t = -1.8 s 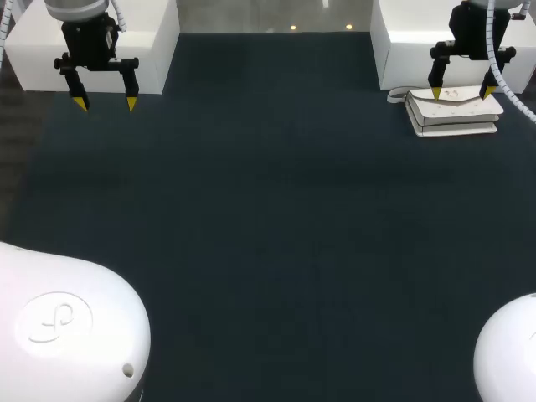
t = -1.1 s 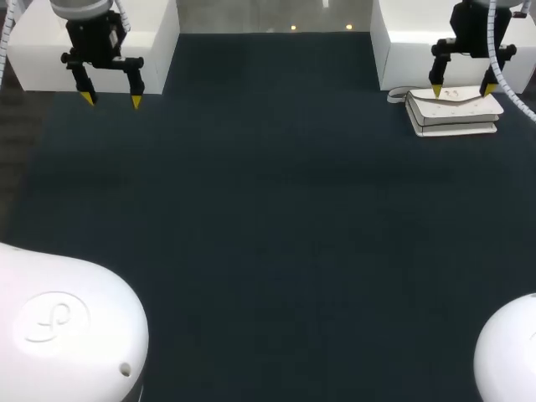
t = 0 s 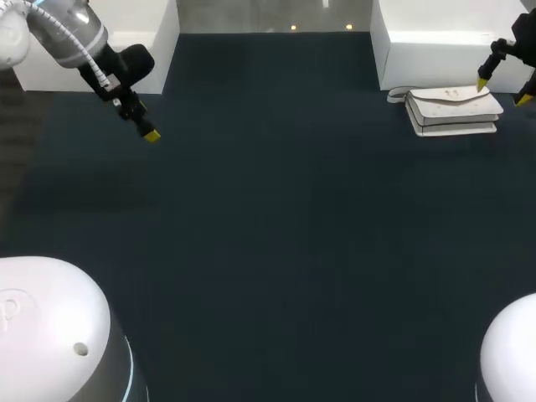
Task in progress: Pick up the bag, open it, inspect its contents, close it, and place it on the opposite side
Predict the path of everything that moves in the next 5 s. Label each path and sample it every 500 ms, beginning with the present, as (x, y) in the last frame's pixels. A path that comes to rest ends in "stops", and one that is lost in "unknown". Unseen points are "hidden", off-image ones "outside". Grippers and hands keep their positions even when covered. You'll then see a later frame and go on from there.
white handbag: (453, 111) (453, 111) (453, 111) (453, 111) (453, 111) (453, 111) (453, 111) (452, 111) (451, 111) (444, 115) (426, 128)
robot's left gripper: (148, 122) (152, 128) (169, 127) stops
robot's right gripper: (501, 93) (507, 95) (506, 100) (509, 97) (509, 100) (502, 98) (498, 101) (499, 105) (494, 105) (487, 109) (466, 119)

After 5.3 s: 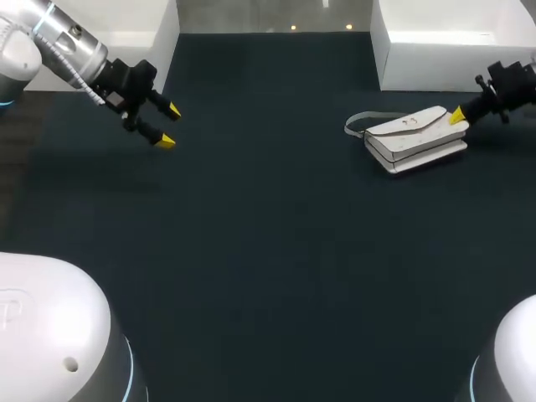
white handbag: (414, 138) (412, 135) (393, 146) (375, 163) (365, 170) (358, 174) (353, 178) (353, 179) (353, 179) (352, 179) (343, 179)
robot's right gripper: (456, 122) (454, 118) (436, 126) (415, 150) (411, 159) (399, 167) (396, 178) (406, 175) (403, 174) (398, 175) (386, 175)

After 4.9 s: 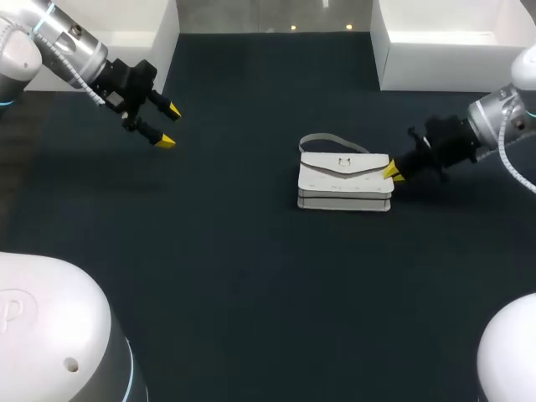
white handbag: (344, 179) (337, 178) (317, 173) (296, 167) (279, 162) (265, 161) (255, 161) stops
robot's left gripper: (171, 127) (171, 127) (171, 127) (171, 127) (171, 127) (171, 127) (171, 127) (171, 127) (171, 127) (171, 127) (183, 124)
robot's right gripper: (391, 177) (381, 175) (363, 168) (340, 160) (323, 155) (306, 154) (298, 155) (300, 157) (315, 140) (321, 140) (311, 131)

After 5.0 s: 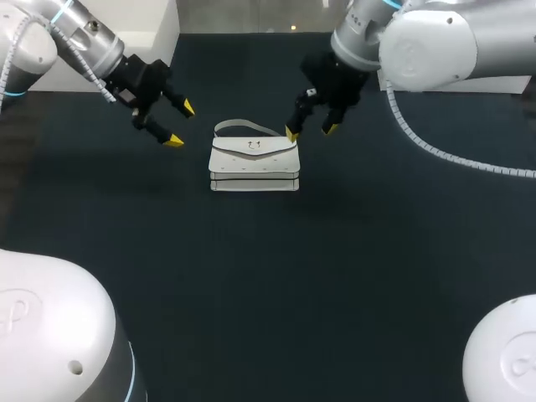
robot's left gripper: (183, 124) (193, 116) (195, 116) (206, 120) (208, 117) (217, 121) (218, 122) (220, 124) (221, 123) (222, 123) (227, 128)
robot's right gripper: (311, 131) (302, 135) (297, 146) (285, 156) (289, 161) (283, 168) (281, 165) (283, 163) (282, 162) (281, 167) (276, 169)

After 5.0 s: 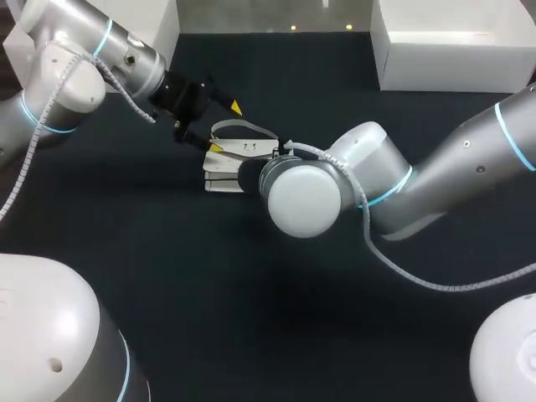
white handbag: (249, 163) (249, 163) (249, 163) (250, 161) (251, 159) (248, 157) (247, 157) (248, 158) (247, 157) (247, 155) (246, 152)
robot's left gripper: (227, 128) (226, 136) (230, 142) (234, 143) (236, 140) (226, 121) (224, 119) (231, 128) (237, 128) (239, 127) (238, 124)

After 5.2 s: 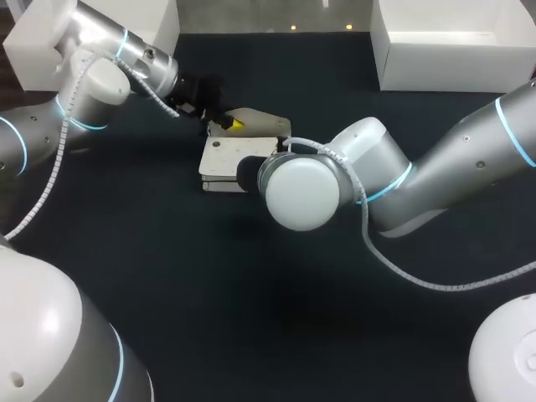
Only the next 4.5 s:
white handbag: (245, 152) (242, 141) (238, 131) (236, 123) (237, 119) (237, 116) (236, 114) (234, 114) (235, 115) (238, 118)
robot's left gripper: (239, 121) (234, 102) (230, 88) (225, 85) (225, 83) (226, 72) (225, 71) (222, 71) (221, 72) (224, 77)
robot's right gripper: (275, 168) (276, 147) (274, 131) (272, 123) (263, 106) (260, 95) (259, 89) (255, 91) (253, 102) (255, 118)

